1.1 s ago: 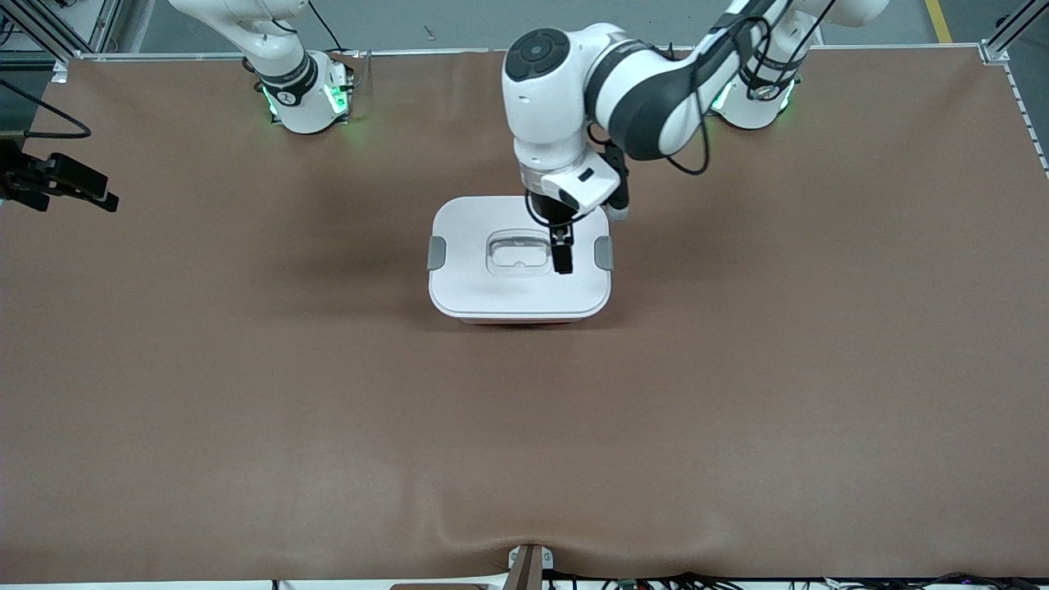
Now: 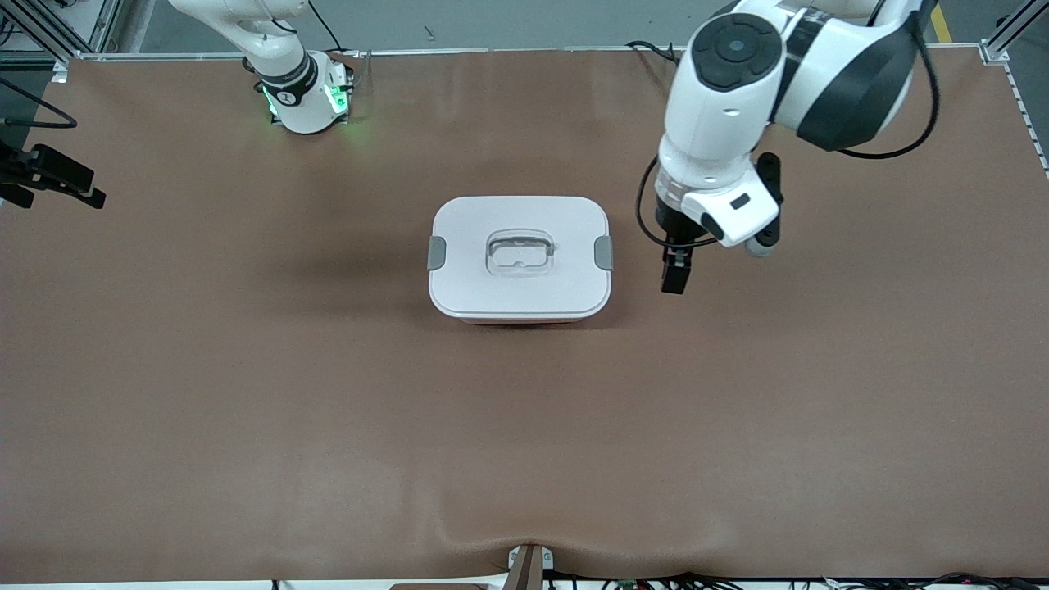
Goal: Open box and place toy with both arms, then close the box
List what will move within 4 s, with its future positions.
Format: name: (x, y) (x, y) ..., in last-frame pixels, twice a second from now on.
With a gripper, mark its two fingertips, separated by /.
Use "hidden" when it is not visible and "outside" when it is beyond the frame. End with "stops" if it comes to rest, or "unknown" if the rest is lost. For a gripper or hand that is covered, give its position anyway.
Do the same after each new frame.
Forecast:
robot's left gripper: (669, 287)/(675, 234) (705, 290)/(717, 235) (737, 290)/(754, 237) (782, 285)/(815, 237) (847, 274)/(898, 237) (882, 236)/(947, 213) (909, 190)/(975, 174) (908, 170)/(980, 166) (905, 174)/(979, 175)
robot's right gripper: (33, 201)/(100, 202) (35, 200)/(102, 201) (54, 207)/(119, 206) stops

